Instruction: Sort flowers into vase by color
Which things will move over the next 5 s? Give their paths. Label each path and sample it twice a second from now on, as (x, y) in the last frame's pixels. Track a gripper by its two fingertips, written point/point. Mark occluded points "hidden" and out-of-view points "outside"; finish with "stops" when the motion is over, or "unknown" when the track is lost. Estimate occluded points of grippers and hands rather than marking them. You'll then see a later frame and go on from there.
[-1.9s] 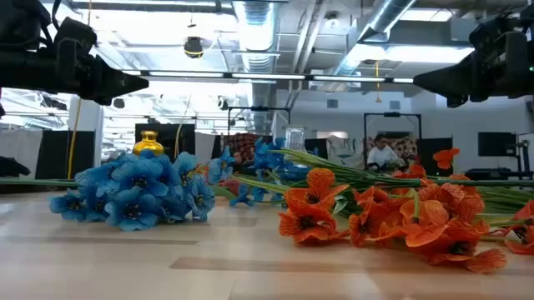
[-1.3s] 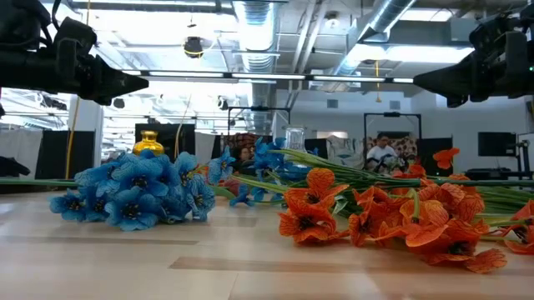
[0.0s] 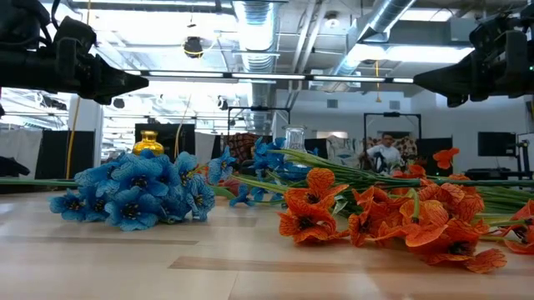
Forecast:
orange flower bunch: (467, 185) (467, 185) (467, 185) (467, 185) (467, 185) (467, 185) (462, 182) (456, 179) (435, 140) (403, 77) (371, 39)
robot's right gripper: (413, 84)/(413, 86) (423, 43)/(415, 60) (423, 42)/(415, 69) (442, 110)/(456, 131) (491, 168)/(518, 177) (509, 212)/outside (512, 228)/(532, 224) (509, 220)/(513, 219) (507, 194)/(509, 193) (435, 109)/(437, 110) (354, 11)/(355, 12)

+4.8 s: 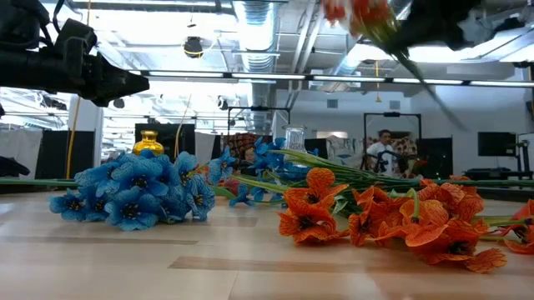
orange flower bunch: (384, 40) (351, 38) (318, 36) (305, 38) (300, 54) (299, 70) (303, 82) (309, 81) stops
robot's left gripper: (149, 89)/(148, 85) (149, 88)/(148, 85) (149, 89)/(148, 85) (149, 89)/(148, 85) (149, 89)/(148, 85) (149, 88)/(148, 85) (149, 89)/(148, 85) (149, 89)/(149, 85) (147, 72)/(149, 65) (167, 74)/(173, 69) (220, 86)/(226, 88)
robot's right gripper: (382, 46)/(383, 48) outside (304, 30)/(305, 31) (300, 41)/(301, 42) (289, 79)/(290, 79) (289, 77)/(291, 78) (294, 92)/(303, 95) (320, 107)/(328, 110) (327, 103)/(334, 106) (327, 104)/(334, 107) (333, 113)/(340, 115)

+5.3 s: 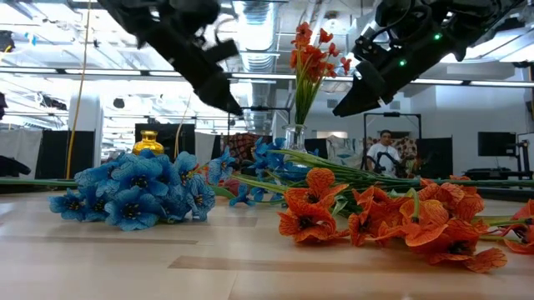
orange flower bunch: (219, 177) (219, 177) (219, 177) (219, 177) (219, 177) (219, 175) (220, 164) (218, 141) (212, 104) (204, 70) (193, 38)
robot's left gripper: (239, 110)/(242, 117) (251, 152)/(255, 158) (249, 172)/(253, 179) (243, 181)/(246, 188) (242, 183)/(243, 186) (239, 180)/(240, 181) (236, 166)/(236, 166) (231, 142)/(231, 143) (226, 104)/(226, 104) (216, 68)/(216, 68) (199, 38)/(199, 38)

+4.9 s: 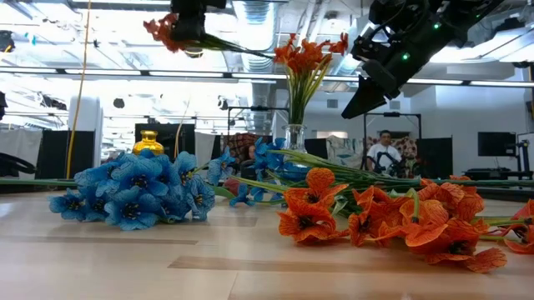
orange flower bunch: (194, 38) (191, 37) (197, 45) (208, 47) (211, 47) (214, 47) (218, 47) (221, 47) (224, 47) (229, 49) (232, 52)
robot's left gripper: (203, 40)/(203, 40) (188, 35)/(188, 35) (189, 39)/(189, 39) (208, 39)/(208, 39) (209, 38)/(209, 38) (208, 31)/(208, 31) (217, 37)/(217, 37) (219, 35)/(219, 35) (224, 39)/(224, 39) (227, 41)/(227, 41) (230, 45)/(230, 45)

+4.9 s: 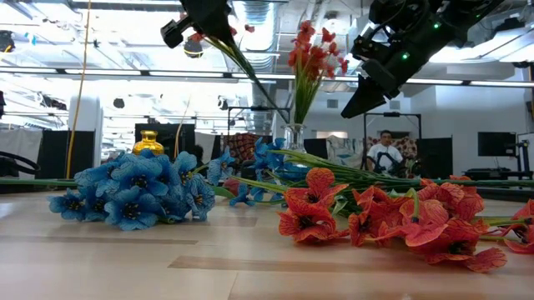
orange flower bunch: (231, 51) (235, 57) (249, 54) (260, 66) (272, 77) (276, 82) stops
robot's left gripper: (230, 44)/(230, 44) (234, 50)/(233, 50) (249, 39)/(244, 44) (256, 35)/(248, 44) (261, 31)/(248, 47) (273, 10)/(264, 30) (262, 12)/(260, 25) (244, 40)/(242, 50) (209, 78)/(211, 74) (183, 133)/(185, 132) (178, 157)/(182, 155)

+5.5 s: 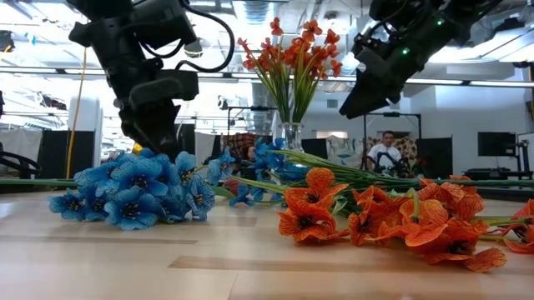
long-stemmed red rose: (140, 186) (141, 187) (148, 186) (153, 176) (154, 158) (160, 86) (173, 49) (181, 44) (174, 57) (171, 63) (169, 67)
robot's left gripper: (172, 166)/(178, 164) (174, 198)/(179, 200) (184, 195)/(188, 195) (189, 193)/(189, 193) (193, 158)/(193, 158) (185, 73)/(185, 73) (183, 47)/(184, 47) (195, 33)/(195, 33) (185, 45)/(185, 45) (181, 48)/(181, 48) (175, 69)/(175, 69)
robot's right gripper: (341, 114)/(348, 119) (340, 109)/(346, 114) (341, 105)/(345, 111) (343, 102)/(346, 108) stops

